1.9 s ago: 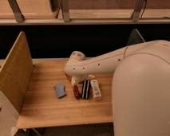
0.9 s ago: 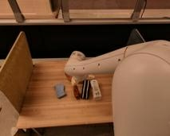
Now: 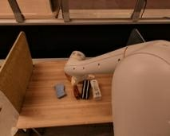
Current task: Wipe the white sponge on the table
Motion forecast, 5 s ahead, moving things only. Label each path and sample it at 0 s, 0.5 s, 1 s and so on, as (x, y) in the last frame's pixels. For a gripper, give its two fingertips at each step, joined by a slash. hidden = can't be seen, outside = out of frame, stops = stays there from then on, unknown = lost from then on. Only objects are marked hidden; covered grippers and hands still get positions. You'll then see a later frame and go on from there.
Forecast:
blue-grey sponge: (60, 91) (60, 91) (60, 91) (60, 91) (60, 91) (60, 92) (60, 92) (60, 89) hidden (54, 89) (58, 94)
robot's right gripper: (74, 84)/(91, 77) (68, 84)/(84, 77) (62, 84)/(77, 77) (61, 87)/(76, 80) (56, 93)/(71, 85) (54, 94)/(65, 87) (56, 90)/(59, 88) (61, 86)/(62, 86) (59, 82)/(60, 82) (54, 86)/(55, 85) (57, 92)/(57, 92)

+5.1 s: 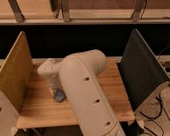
blue-grey sponge: (59, 96) hidden hidden (57, 94) (62, 95) (67, 92) hidden hidden (56, 97) (62, 92) (62, 90)
robot's right gripper: (59, 93)/(59, 92) (66, 86)/(67, 86) (58, 83)/(59, 82) (55, 88)/(56, 87) (61, 92)/(62, 91) (67, 86)/(67, 86) (61, 83)/(61, 82) (53, 86)/(54, 86) (55, 95)/(56, 94) (64, 88)/(64, 88) (57, 89)/(65, 83)

